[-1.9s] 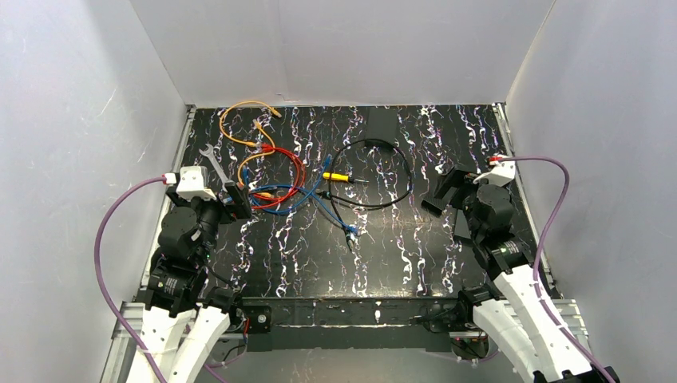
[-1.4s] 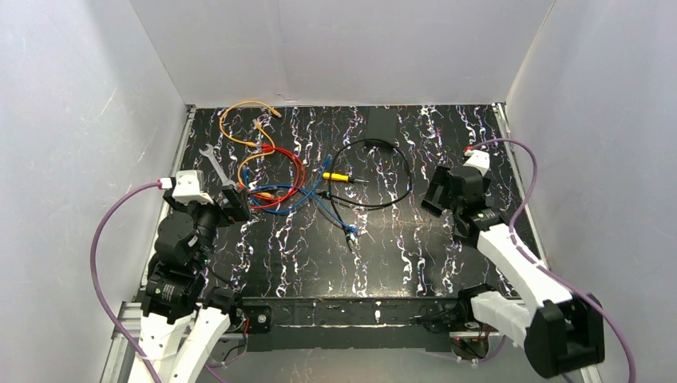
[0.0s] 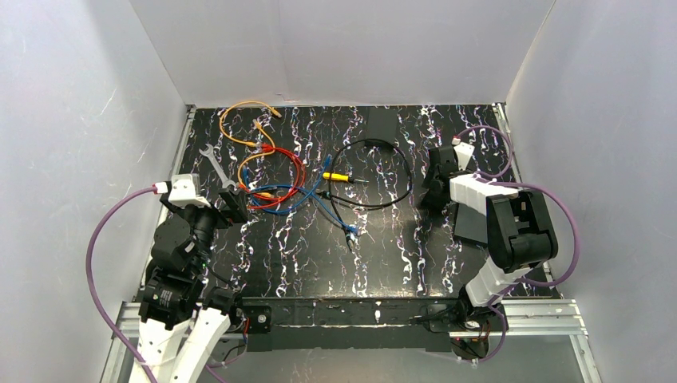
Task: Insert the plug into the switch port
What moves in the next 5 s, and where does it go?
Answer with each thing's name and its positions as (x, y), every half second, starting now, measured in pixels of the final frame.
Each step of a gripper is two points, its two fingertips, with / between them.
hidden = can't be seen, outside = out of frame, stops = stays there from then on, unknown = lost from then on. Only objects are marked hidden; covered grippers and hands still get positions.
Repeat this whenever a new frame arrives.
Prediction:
black network switch with blue ports: (438, 196) (420, 202) (394, 210) (388, 215) (400, 216) stops
blue ethernet cable: (297, 198) (297, 198) (297, 198) (297, 198) (297, 198) (297, 198) (297, 198) (297, 198) (297, 198) (290, 197) (268, 193)
black cable: (365, 185) (362, 186) (344, 193) (330, 197) stops
left gripper: (226, 191)/(244, 222) (237, 186)/(253, 218) (257, 183)/(265, 218) (270, 185)/(274, 222) (282, 186)/(280, 223) (297, 180)/(290, 215) (321, 167)/(310, 199) (330, 164)/(318, 188) (327, 170)/(319, 185) (304, 167)/(301, 176) (243, 143)/(245, 148)
right gripper: (425, 190)/(445, 202) (408, 198)/(431, 203) (382, 204)/(406, 204) (376, 210)/(399, 206) (389, 209)/(412, 208) (386, 208)/(409, 209) (384, 203)/(407, 210) stops

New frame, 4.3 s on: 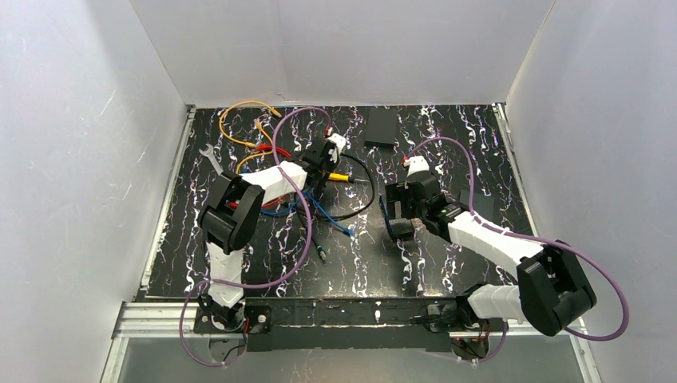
blue ethernet cable: (297, 198) (275, 194) (257, 190) (264, 190) (269, 197) (276, 204) (281, 208) stops
left gripper: (324, 176)/(319, 185) (263, 151)/(263, 158) (214, 131)/(218, 135) (254, 151)/(257, 155) (291, 187)/(293, 192) (317, 204)/(319, 208) (330, 209)/(333, 213) (335, 208)/(337, 212) stops
right gripper: (387, 200)/(407, 214) (387, 200)/(407, 214) (387, 200)/(407, 214) (385, 201)/(406, 214) (379, 211)/(400, 217) (365, 203)/(384, 214) (354, 191)/(373, 204) (353, 194)/(372, 208) (352, 196)/(371, 211) (354, 196)/(371, 210) (357, 198)/(366, 206)

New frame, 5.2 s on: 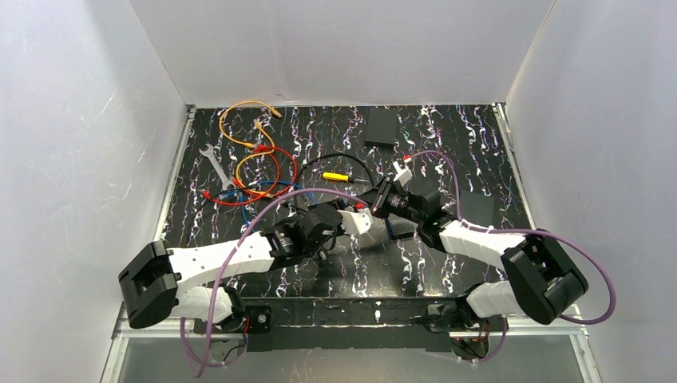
blue ethernet cable: (286, 208) (285, 210) (284, 211) (281, 216) (277, 222) (276, 223) (275, 224) (271, 227) (268, 234) stops
left gripper: (338, 201)/(344, 217) (338, 200)/(345, 220) (338, 198)/(346, 223) (343, 204)/(348, 227) (350, 211)/(350, 231) (352, 214)/(352, 229) (352, 214)/(353, 223) (346, 201)/(347, 206) (339, 201)/(340, 204) (342, 202)/(345, 205) (348, 210)/(350, 213)
right gripper: (357, 198)/(362, 203) (356, 196)/(359, 201) (356, 195)/(357, 199) (356, 202)/(357, 206) (357, 211)/(358, 215) (358, 213)/(359, 218) (359, 211)/(360, 216) (364, 196)/(363, 206) (375, 188)/(382, 207) (389, 188)/(397, 204) (391, 196)/(404, 209)

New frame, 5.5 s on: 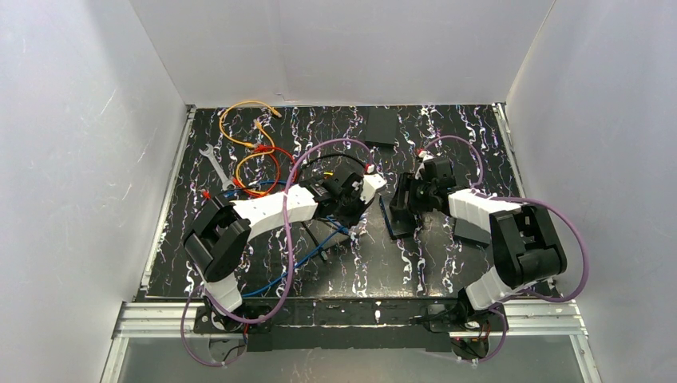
black network switch with blue ports: (397, 216) (393, 219) (390, 222) stops
left gripper: (354, 219)/(357, 222) (351, 222)/(353, 225) (348, 225)/(350, 228) (345, 227)/(347, 231) (351, 235)/(353, 238) (357, 242)/(359, 245) (372, 247)/(374, 252) stops
right gripper: (394, 205)/(411, 214) (392, 209)/(410, 220) (391, 214)/(409, 226) (389, 218)/(407, 232) (389, 221)/(407, 234) stops

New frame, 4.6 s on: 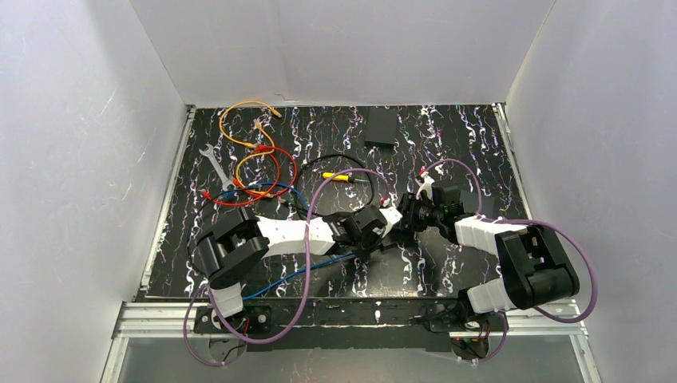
right gripper: (392, 223)/(406, 236) (392, 226)/(407, 238) (392, 232)/(410, 245) (392, 236)/(410, 249) (390, 237)/(409, 249) (389, 236)/(408, 248) (388, 235)/(407, 247) (388, 235)/(407, 246) (388, 234)/(406, 245) (391, 234)/(406, 245) (393, 231)/(408, 243)

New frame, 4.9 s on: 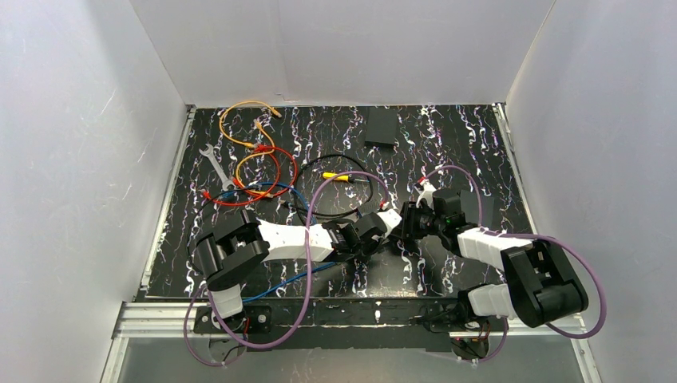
left gripper: (366, 243)/(370, 256) (361, 235)/(358, 254) (356, 226)/(346, 252) (352, 219)/(336, 250) (351, 232)/(328, 251) (351, 235)/(323, 251) (348, 237)/(324, 250) (345, 238)/(325, 249) (343, 239)/(328, 247) (342, 237)/(335, 243) (346, 233)/(340, 237)

